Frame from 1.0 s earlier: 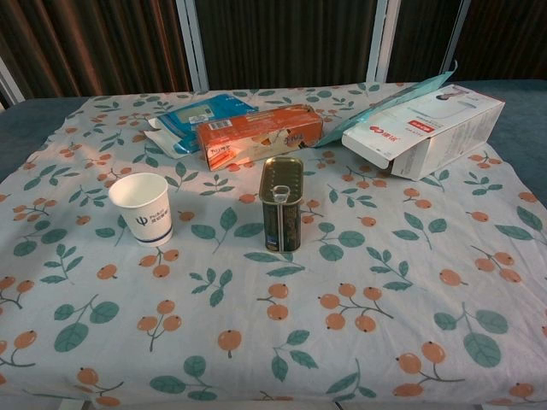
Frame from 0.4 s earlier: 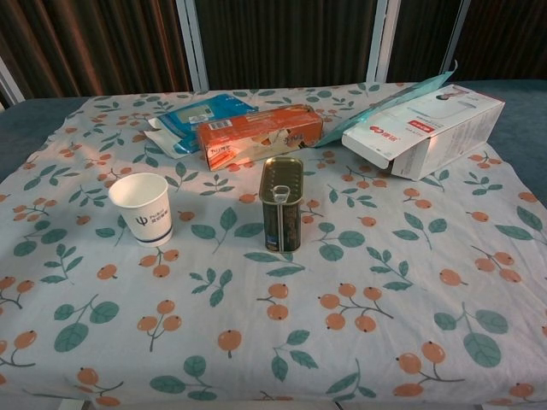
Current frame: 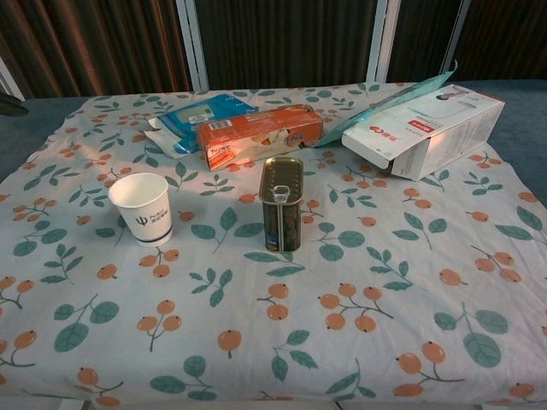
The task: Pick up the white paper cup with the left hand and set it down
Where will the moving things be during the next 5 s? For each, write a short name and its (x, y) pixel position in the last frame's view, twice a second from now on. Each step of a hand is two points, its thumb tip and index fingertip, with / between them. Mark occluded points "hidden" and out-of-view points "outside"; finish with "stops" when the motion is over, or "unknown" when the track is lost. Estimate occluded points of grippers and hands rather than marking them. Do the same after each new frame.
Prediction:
white paper cup: (144, 209) (144, 209) (144, 209) (144, 209) (147, 211) (165, 184) (165, 177) (159, 191) (164, 185) (169, 178) (168, 179)
left robot hand: (0, 184)/(27, 111) (87, 221)/(156, 155) (128, 225)/(192, 169) (127, 225)/(187, 179) (133, 212)/(176, 188) (152, 178)/(183, 152) (148, 174)/(165, 150) (143, 196)/(166, 161) (142, 187)/(177, 139) (158, 190)/(207, 138) (175, 201)/(221, 156)

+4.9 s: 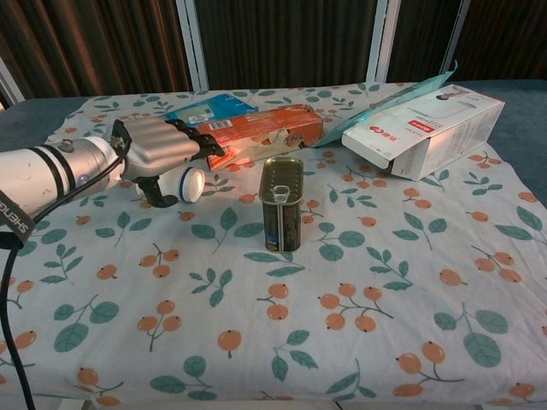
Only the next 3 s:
white paper cup: (168, 179) (168, 179) (167, 175) (169, 158) (149, 176) (133, 192) (128, 198)
left robot hand: (176, 200)/(223, 154) (169, 203)/(211, 166) (169, 194)/(201, 168) (174, 174)/(197, 143) (152, 180)/(167, 149) (137, 179)/(151, 142) (103, 161)/(119, 109)

